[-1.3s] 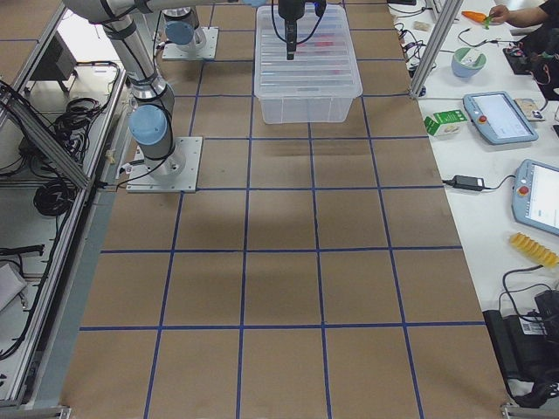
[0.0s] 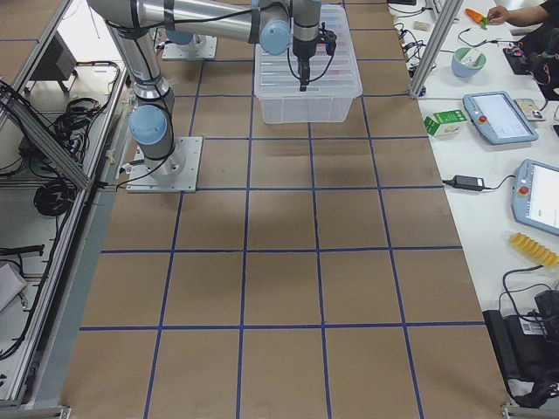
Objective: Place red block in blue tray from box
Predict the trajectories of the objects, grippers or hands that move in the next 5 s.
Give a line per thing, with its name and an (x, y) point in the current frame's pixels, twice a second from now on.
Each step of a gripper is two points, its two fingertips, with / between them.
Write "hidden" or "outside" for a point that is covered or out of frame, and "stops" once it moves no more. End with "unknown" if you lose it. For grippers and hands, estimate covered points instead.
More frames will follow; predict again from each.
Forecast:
clear plastic box lid: (306, 50) (307, 59) (308, 69) (309, 79) (310, 81) stops
black robot gripper: (303, 91)/(303, 86) (305, 109)/(306, 103) (308, 127)/(309, 119) (310, 145)/(312, 136) (309, 117)/(310, 109) (307, 84)/(308, 79) (304, 66)/(304, 61) (300, 68)/(300, 64) stops

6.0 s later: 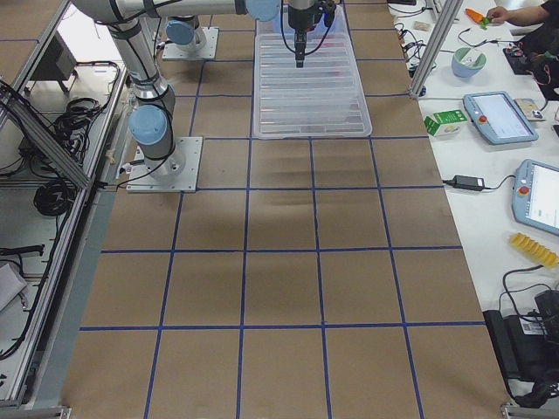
clear plastic box lid: (310, 84) (310, 84) (310, 84) (310, 84) (310, 84) (310, 84) (310, 84) (310, 84) (310, 84) (310, 81) (309, 70)
black robot gripper: (300, 68)/(300, 64) (300, 68)/(300, 63) (300, 67)/(300, 63) (300, 67)/(300, 63) (300, 67)/(300, 63) (301, 71)/(301, 67) (306, 90)/(307, 85) (307, 115)/(309, 109) (305, 145)/(308, 139) (304, 161)/(307, 154) (305, 144)/(307, 138)

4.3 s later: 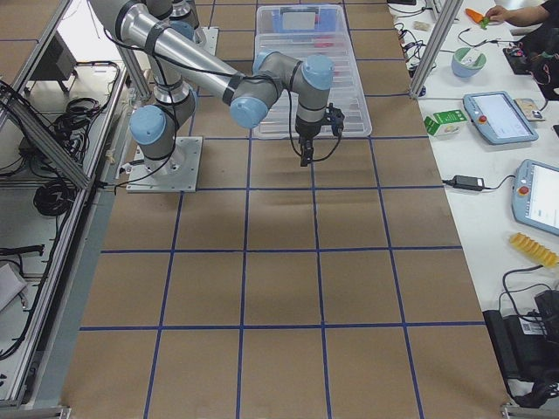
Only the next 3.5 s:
clear plastic box lid: (310, 84) (309, 73) (308, 63) (308, 52) stops
black robot gripper: (304, 166)/(307, 160) (305, 149)/(307, 143) (305, 132)/(307, 126) (306, 116)/(307, 109) (309, 102)/(310, 96) (306, 88)/(308, 83) (303, 74)/(304, 69) (300, 60)/(300, 55)

